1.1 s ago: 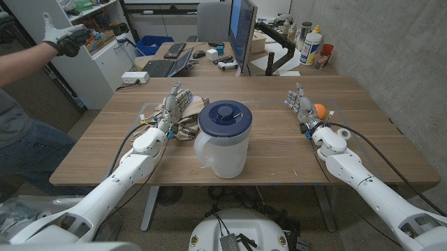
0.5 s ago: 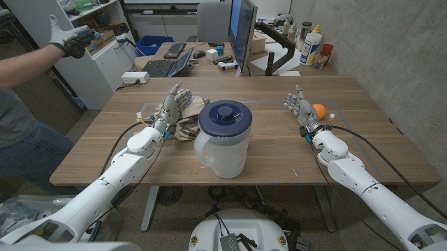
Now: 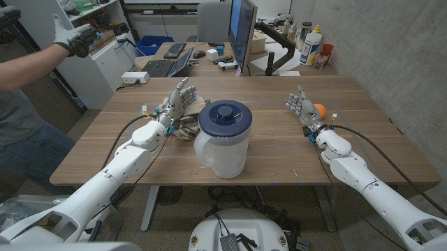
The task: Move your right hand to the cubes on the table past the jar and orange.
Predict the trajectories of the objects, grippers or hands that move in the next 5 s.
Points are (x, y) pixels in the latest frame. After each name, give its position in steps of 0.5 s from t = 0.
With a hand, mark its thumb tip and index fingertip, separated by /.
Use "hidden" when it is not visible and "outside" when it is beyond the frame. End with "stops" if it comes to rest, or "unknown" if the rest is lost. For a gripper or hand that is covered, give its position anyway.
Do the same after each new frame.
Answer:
left robot hand: (187, 78)/(195, 87) (192, 74)/(198, 84) (195, 71)/(201, 81) (197, 70)/(202, 80) (199, 69)/(203, 78) (200, 68)/(204, 78) (200, 68)/(204, 78) (200, 68)/(204, 78) (201, 67)/(205, 77) stops
right robot hand: (300, 86)/(291, 95) (300, 84)/(291, 91) (295, 84)/(287, 89) (292, 85)/(284, 89) (286, 86)/(280, 87) (278, 89)/(273, 86) (270, 93)/(266, 87) (263, 96)/(260, 88) (258, 100)/(255, 90) (253, 104)/(251, 93) (252, 111)/(247, 96)
gloved human hand on the left: (13, 7)/(21, 11) (15, 5)/(22, 9) (15, 4)/(22, 8) (13, 2)/(21, 6) (12, 1)/(19, 5) (11, 1)/(19, 5) (10, 1)/(18, 5) (10, 1)/(17, 5) (9, 0)/(17, 3) stops
gloved human hand on the right: (55, 15)/(90, 25) (42, 13)/(79, 20) (38, 15)/(73, 20) (30, 15)/(62, 15) (22, 17)/(51, 13) (16, 22)/(43, 14) (12, 26)/(37, 15) (9, 28)/(32, 15) (10, 33)/(29, 18) (12, 39)/(28, 23) (11, 42)/(23, 24)

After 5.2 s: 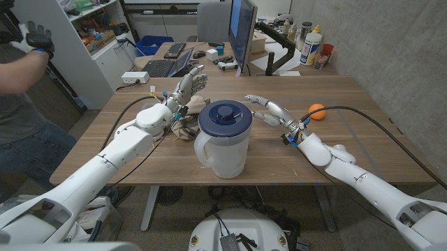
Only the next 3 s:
right robot hand: (251, 113)/(245, 97) (250, 117)/(242, 100) (249, 121)/(238, 102) (246, 124)/(236, 105) (244, 126)/(233, 108) (242, 127)/(231, 110) (242, 128)/(230, 112)
gloved human hand on the right: (11, 43)/(22, 24) (16, 47)/(23, 29) (20, 51)/(25, 33) (21, 53)/(24, 36) (25, 54)/(23, 40) stops

